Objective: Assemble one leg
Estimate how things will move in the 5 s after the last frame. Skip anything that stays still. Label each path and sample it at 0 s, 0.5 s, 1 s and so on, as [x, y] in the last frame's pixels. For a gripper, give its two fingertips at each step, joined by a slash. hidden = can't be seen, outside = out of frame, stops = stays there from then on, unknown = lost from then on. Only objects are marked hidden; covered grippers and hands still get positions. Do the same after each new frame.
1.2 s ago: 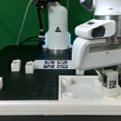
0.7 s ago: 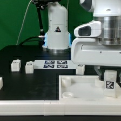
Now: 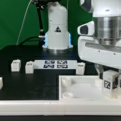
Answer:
gripper: [105, 80]/[117, 83] [100, 79]/outside [100, 82]/outside [102, 83]/outside [106, 83]/[117, 80] [105, 82]/[116, 81] [104, 81]/[115, 83] [106, 80]/[114, 83] [101, 79]/outside [99, 82]/outside [102, 83]/outside

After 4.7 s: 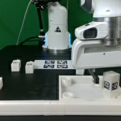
white table leg with markers: [111, 85] [111, 85] [111, 85] [111, 85] [111, 85] [111, 85] [111, 85] [111, 85] [111, 85] [111, 85] [107, 85]
white square tabletop: [91, 88] [91, 88] [91, 88] [91, 88] [91, 88] [91, 88] [91, 88] [91, 88] [91, 88] [91, 88] [86, 88]
gripper: [98, 83]/outside [104, 83]/outside [107, 82]/[117, 81] [105, 81]/[117, 82] [107, 80]/[115, 83] [104, 79]/[119, 85] [99, 79]/outside [101, 81]/outside [101, 83]/outside [107, 82]/[118, 81] [102, 81]/[113, 82]

